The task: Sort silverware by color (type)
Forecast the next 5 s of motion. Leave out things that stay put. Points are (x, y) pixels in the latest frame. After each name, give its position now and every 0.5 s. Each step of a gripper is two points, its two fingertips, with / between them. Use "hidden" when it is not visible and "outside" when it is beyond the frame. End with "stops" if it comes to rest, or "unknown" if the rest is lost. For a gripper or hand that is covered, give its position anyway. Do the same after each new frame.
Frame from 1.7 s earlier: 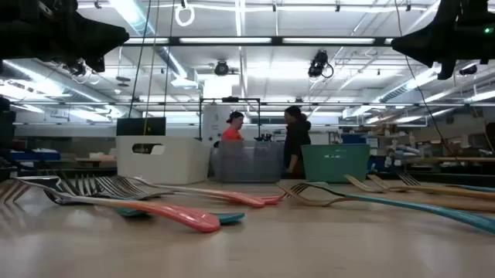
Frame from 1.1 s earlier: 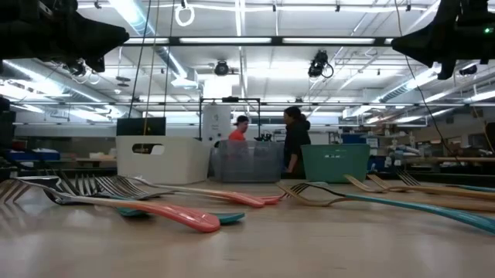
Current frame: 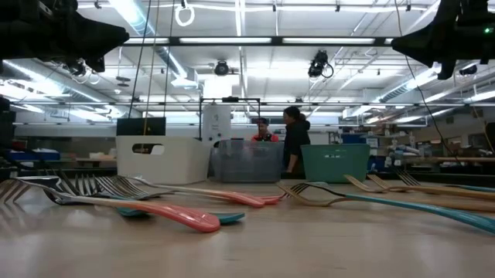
robot's left gripper: (128, 37)/(125, 33) (128, 36)/(125, 33) (128, 36)/(125, 33) (126, 22)/(123, 17) outside (130, 2)/outside (160, 10)/(159, 5) outside outside outside outside
robot's right gripper: (390, 44)/(392, 48) (390, 44)/(392, 48) (390, 44)/(392, 48) (390, 44)/(392, 48) (392, 39)/(394, 43) (388, 32)/(389, 35) (361, 26)/(362, 28) (340, 45)/(341, 47) (404, 114)/(405, 115) (461, 156)/(463, 155) (465, 180)/(469, 177)

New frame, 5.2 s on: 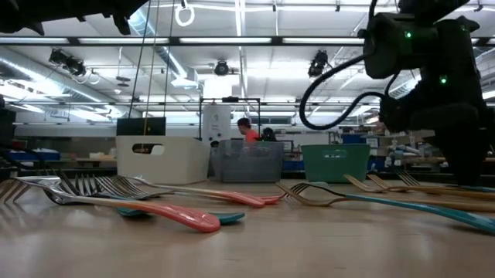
wooden fork: (459, 189) (459, 189) (445, 153) (371, 125) (295, 113) (276, 120) (256, 127) (249, 130) (250, 132) (250, 133) (246, 135)
robot's right gripper: (470, 190)/(475, 188) (470, 197)/(471, 197) (428, 162)/(429, 162) (328, 109)/(329, 110) (265, 97)/(265, 99) (247, 104)/(248, 106) (241, 113)/(242, 114) (243, 112)/(244, 114) (250, 116)/(251, 117) (247, 126)/(248, 127) (242, 129)/(243, 130)

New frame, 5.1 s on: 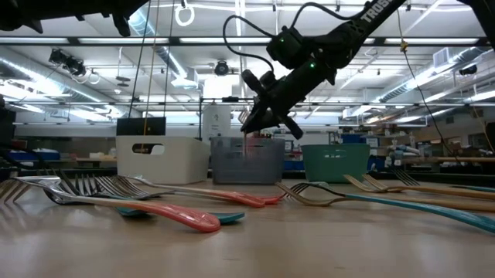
wooden fork: (244, 135) (240, 128) (255, 131) (260, 139) (260, 151) (259, 163) stops
translucent gray bin: (247, 161) (247, 161) (251, 161) (255, 160) (260, 160) (264, 160) stops
robot's left gripper: outside outside outside outside outside outside outside outside (166, 3)/outside (178, 13)/(178, 8) (178, 11)/(178, 7)
robot's right gripper: (242, 129)/(243, 131) (237, 119)/(238, 120) (250, 120)/(251, 121) (257, 130)/(258, 130) (252, 148)/(254, 149) (249, 145)/(255, 148) (255, 119)/(260, 123) (284, 107)/(288, 111) (328, 107)/(328, 108) (384, 115)/(383, 114) (441, 123)/(442, 124)

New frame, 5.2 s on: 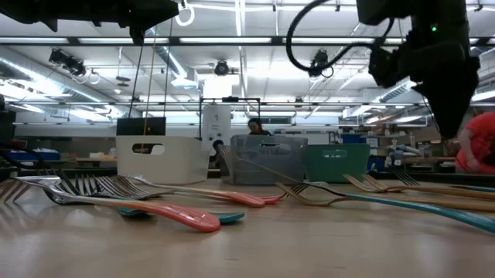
teal-handled fork: (452, 185) (452, 185) (456, 186) (457, 185) (458, 183) (459, 181) (431, 158) (392, 133) (354, 109) (330, 111) (329, 132)
robot's right gripper: (452, 139)/(454, 139) (463, 178)/(470, 177) (476, 191)/(479, 190) (484, 192)/(485, 192) (485, 183)/(486, 182) (480, 177)/(481, 177) (438, 155)/(438, 155) (392, 111)/(392, 111) (346, 93)/(346, 93) (327, 111)/(327, 111) (329, 128)/(329, 128)

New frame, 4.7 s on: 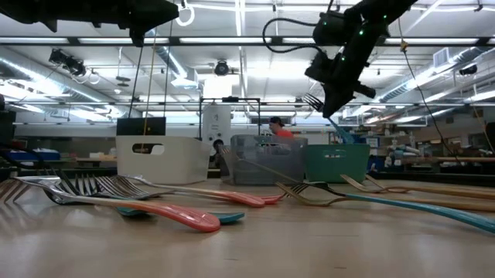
teal-handled fork: (328, 119) (330, 141) hidden hidden hidden hidden hidden hidden hidden hidden hidden
green bin: (335, 163) (335, 163) (346, 163) (357, 162) (366, 162) stops
robot's left gripper: (178, 14)/(178, 9) (178, 15)/(178, 11) (178, 18)/(178, 14) (178, 21)/(178, 17) (178, 21)/(178, 17) (178, 21)/(178, 16) (178, 21)/(178, 16) (178, 21)/(178, 16) (175, 5)/outside outside outside
robot's right gripper: (326, 117)/(326, 117) (329, 138)/(329, 138) (337, 146)/(337, 146) (349, 157)/(349, 157) (359, 157)/(360, 157) (348, 157)/(356, 157) (332, 152)/(342, 155) (340, 144)/(349, 148) (335, 116)/(342, 118) (330, 90)/(336, 91) (313, 84)/(318, 88)

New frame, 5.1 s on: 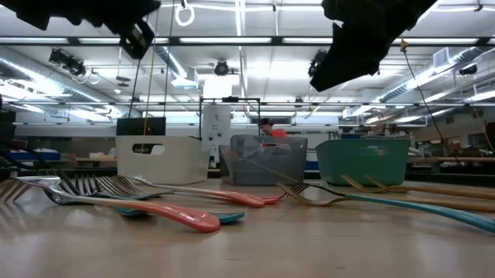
pink-handled fork: (184, 191) (184, 191) (184, 191) (184, 191) (184, 191) (181, 191) (177, 190) (173, 185) (169, 162) (168, 132) (166, 99)
robot's left gripper: (159, 9)/(153, 0) (148, 33)/(143, 24) (136, 55)/(129, 46) (132, 89)/(119, 83) (177, 153)/(162, 159) (194, 192)/(183, 201) (191, 194)/(184, 200) (188, 196)/(186, 198) (190, 163)/(188, 164) (174, 142)/(171, 144) (173, 93)/(171, 95)
robot's right gripper: (314, 86)/(318, 91) (318, 96)/(322, 105) (308, 90)/(310, 98) (314, 98)/(316, 104) stops

